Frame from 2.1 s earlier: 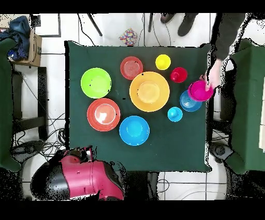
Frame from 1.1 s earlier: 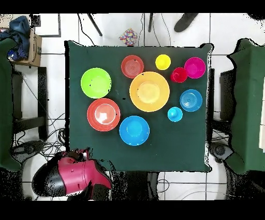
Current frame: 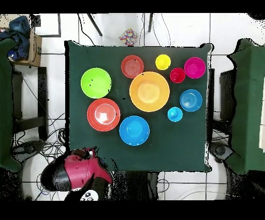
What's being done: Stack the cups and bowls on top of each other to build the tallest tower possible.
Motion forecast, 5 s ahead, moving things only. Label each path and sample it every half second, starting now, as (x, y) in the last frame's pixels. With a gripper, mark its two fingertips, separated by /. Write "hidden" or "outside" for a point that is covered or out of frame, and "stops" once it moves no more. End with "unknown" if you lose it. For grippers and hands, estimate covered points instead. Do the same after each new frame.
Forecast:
gripper: (86, 147)/(94, 146) (93, 144)/(100, 143) (100, 145)/(107, 144) (107, 144)/(115, 143) (112, 146)/(119, 145) (115, 150)/(122, 149) (118, 154)/(124, 153) (120, 157)/(126, 155) (120, 155)/(127, 154) (120, 145)/(127, 144) (119, 141)/(126, 139)

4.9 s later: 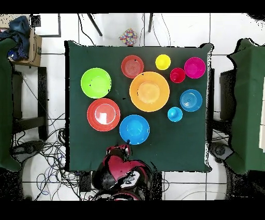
gripper: (119, 141)/(127, 140) (118, 140)/(125, 139) (117, 142)/(124, 140) (116, 146)/(123, 144) (118, 148)/(125, 146) (118, 144)/(126, 143) (117, 137)/(125, 137) (115, 133)/(123, 132) (116, 133)/(124, 132) (119, 133)/(127, 132) (123, 134)/(130, 134)

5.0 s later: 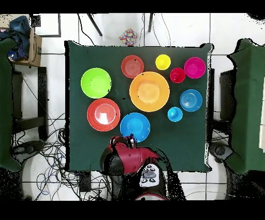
gripper: (123, 134)/(130, 134) (123, 135)/(131, 135) (122, 136)/(130, 136) (123, 136)/(130, 136) (125, 132)/(133, 132) (125, 126)/(133, 126) (124, 126)/(132, 125) (123, 120)/(131, 120) (119, 119)/(127, 119) (116, 120)/(124, 119) (114, 122)/(122, 121)

